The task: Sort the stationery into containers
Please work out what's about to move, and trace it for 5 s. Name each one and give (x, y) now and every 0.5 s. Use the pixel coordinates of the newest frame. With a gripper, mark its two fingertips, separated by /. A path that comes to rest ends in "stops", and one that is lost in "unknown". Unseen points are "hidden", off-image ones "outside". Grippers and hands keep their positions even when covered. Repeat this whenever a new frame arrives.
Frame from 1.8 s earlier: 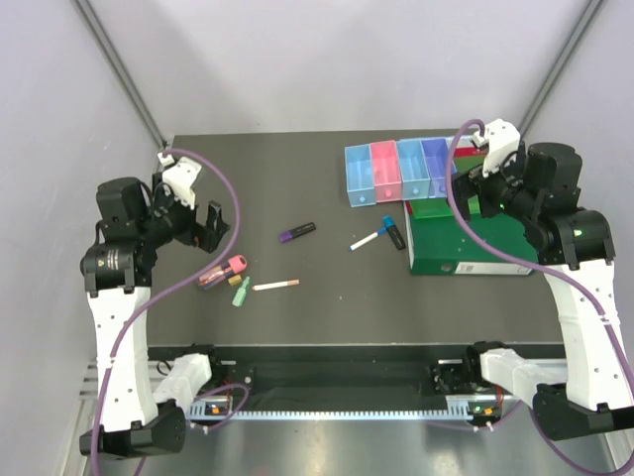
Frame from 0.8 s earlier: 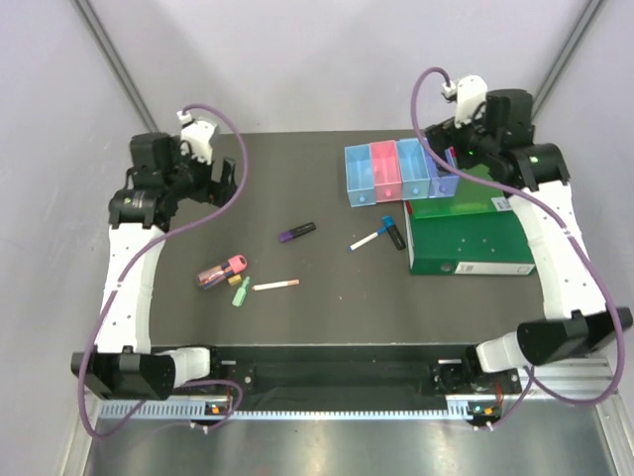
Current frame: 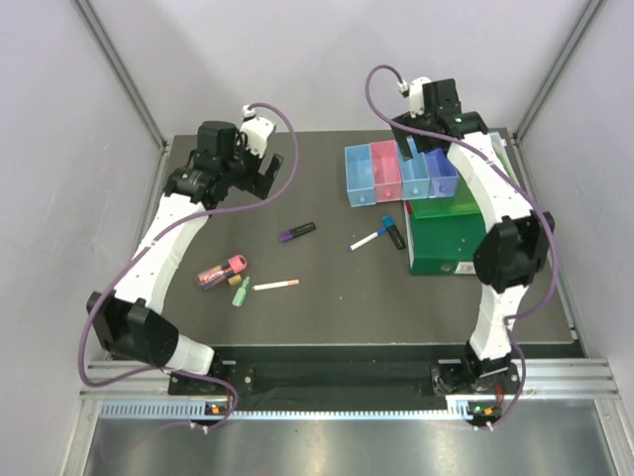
four-bin pastel organizer: (401, 172) (401, 172) (396, 173) (386, 176) (366, 175) (353, 175) (347, 175) (330, 181) (327, 182) stops
robot's left gripper: (239, 162)/(271, 181) (246, 163)/(277, 181) (240, 158)/(273, 176) (243, 159)/(275, 178) (242, 164)/(273, 183) (242, 170)/(273, 190) (241, 169)/(272, 190) (238, 171)/(269, 194) (239, 174)/(270, 197) (236, 172)/(267, 196) (227, 185)/(257, 212)
robot's right gripper: (406, 152)/(438, 137) (390, 169)/(412, 158) (396, 172)/(398, 171) (389, 173)/(389, 172) (365, 174)/(365, 174) (351, 176)/(351, 176) (343, 176)/(344, 176) (328, 181)/(329, 181) (312, 188)/(331, 187) (324, 162)/(350, 151) (411, 233)/(425, 204)

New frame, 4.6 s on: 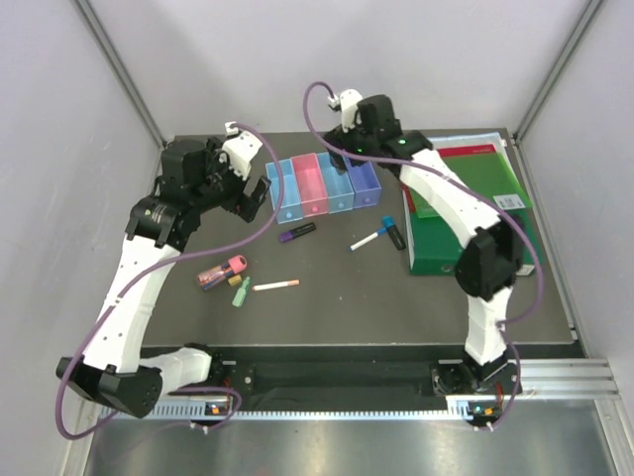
dark green ring binder: (472, 231) (472, 220) (473, 209) (474, 198) (474, 187) (475, 177) (475, 167) stops
light green plastic folder: (466, 185) (466, 180) (467, 174) (468, 169) (469, 163) (470, 158) (471, 153) stops
red folder: (455, 178) (456, 173) (457, 168) (458, 163) (459, 158) (460, 153) stops
robot's left gripper: (234, 172)/(265, 197) (224, 188)/(255, 216) (210, 197)/(241, 226) (203, 199)/(234, 228) (197, 197)/(229, 226) (200, 192)/(231, 220) (202, 187)/(233, 215) (205, 186)/(236, 213) stops
robot's right gripper: (334, 162)/(359, 145) (421, 256)/(432, 223) (445, 315)/(447, 280) (456, 307)/(458, 276) (458, 267)/(460, 238) (462, 241)/(465, 212) (465, 229)/(466, 201) (455, 229)/(458, 201) (397, 197)/(403, 169) (371, 186)/(388, 166) (375, 188)/(392, 171)

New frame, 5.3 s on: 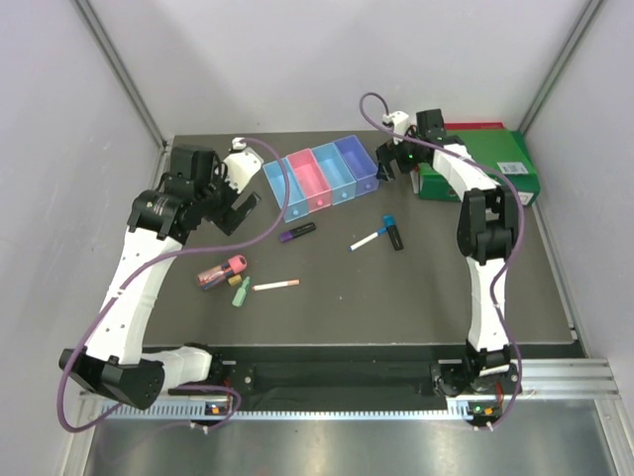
robot's left gripper: (207, 188)/(237, 215) (207, 188)/(237, 215) (209, 188)/(239, 215) (211, 188)/(241, 215) (211, 187)/(241, 214) (208, 181)/(240, 208) (199, 174)/(233, 203) (196, 173)/(230, 202) (196, 170)/(230, 199) (194, 169)/(229, 198) (203, 186)/(235, 215)
robot's right gripper: (378, 177)/(399, 163) (394, 165)/(420, 153) (412, 157)/(442, 147) (417, 158)/(447, 151) (417, 166)/(447, 159) (421, 165)/(454, 153) (475, 207)/(509, 201) (490, 207)/(524, 204) (490, 196)/(523, 192) (484, 200)/(516, 194) (456, 185)/(488, 173)

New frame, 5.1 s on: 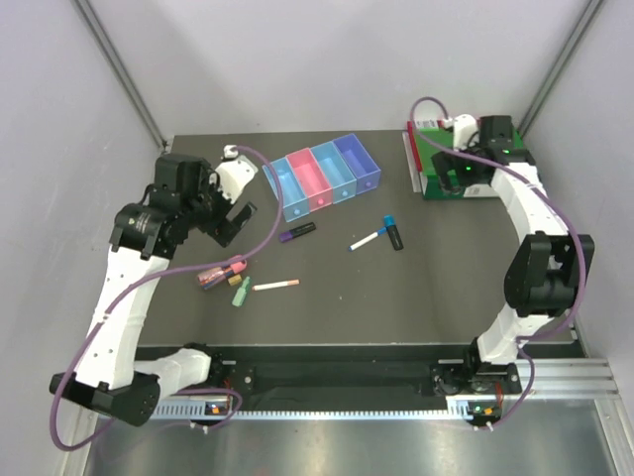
four-bin pastel organizer: (322, 177) (322, 177) (322, 177) (322, 177) (323, 177) (326, 179) (330, 183) (335, 187) (338, 189) stops
robot's left gripper: (207, 197)/(237, 225) (234, 202)/(265, 217) (254, 188)/(284, 189) (260, 196)/(283, 196) (264, 192)/(280, 192) (273, 195)/(277, 195) (276, 194)/(278, 194) (283, 196)/(286, 196) (287, 197)/(290, 197) (286, 205)/(299, 207) (271, 187)/(292, 192)
robot's right gripper: (441, 187)/(471, 173) (407, 146)/(437, 132) (376, 159)/(400, 147) (365, 159)/(387, 147) (365, 168)/(381, 160) (367, 169)/(376, 165) (371, 181)/(375, 179) (381, 186)/(383, 185) (386, 192)/(388, 191) (376, 195)/(390, 189) (375, 181)/(391, 173)

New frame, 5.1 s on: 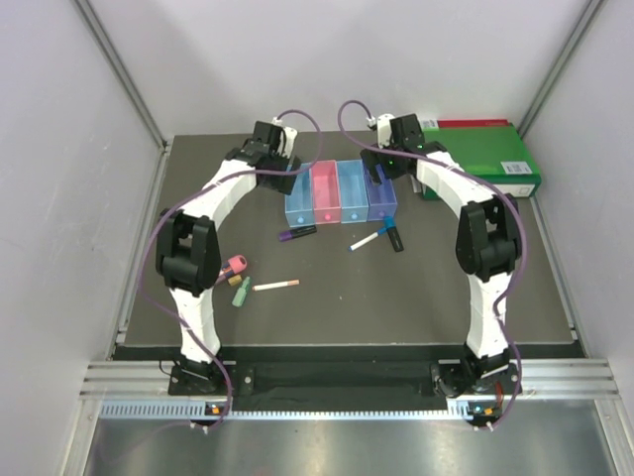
black highlighter with purple cap: (297, 233) (297, 233) (297, 233) (297, 233) (298, 235) (296, 233) (302, 207) (301, 190) (295, 185) (297, 194) (298, 196)
robot's left gripper: (263, 180)/(288, 190) (276, 205)/(291, 230) (279, 224)/(291, 249) (284, 227)/(294, 250) (288, 235)/(291, 242) (283, 237)/(286, 244) (288, 211)/(294, 217) (299, 195)/(307, 196) (289, 190)/(298, 191) (288, 192)/(304, 193) (290, 178)/(308, 180)
robot's right gripper: (371, 180)/(397, 167) (379, 166)/(407, 148) (384, 169)/(412, 150) (385, 172)/(413, 153) (385, 172)/(413, 153) (387, 171)/(416, 152) (398, 176)/(430, 158) (411, 180)/(445, 164) (413, 185)/(446, 169) (407, 200)/(438, 184) (396, 230)/(423, 213)

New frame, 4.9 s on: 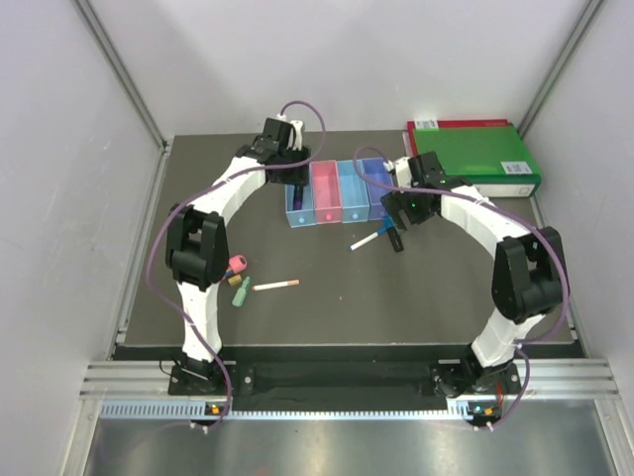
black highlighter with blue cap: (393, 234) (393, 234) (393, 234) (389, 235) (399, 240) (397, 227) (381, 227) (368, 226) (365, 224) stops
robot's left gripper: (291, 181)/(308, 183) (271, 164)/(300, 174) (260, 160)/(292, 175) (256, 155)/(288, 172) (258, 163)/(283, 189) (270, 175)/(278, 213) (310, 208)/(304, 237) (346, 197)/(337, 222) (354, 193)/(345, 217) (357, 206)/(353, 217) (357, 214)/(356, 216)
robot's right gripper: (398, 227)/(426, 211) (388, 240)/(412, 225) (390, 243)/(408, 230) (393, 245)/(398, 241) (405, 253)/(407, 251) (410, 234)/(413, 230) (395, 238)/(396, 234) (382, 236)/(383, 232) (378, 233)/(379, 229) stops

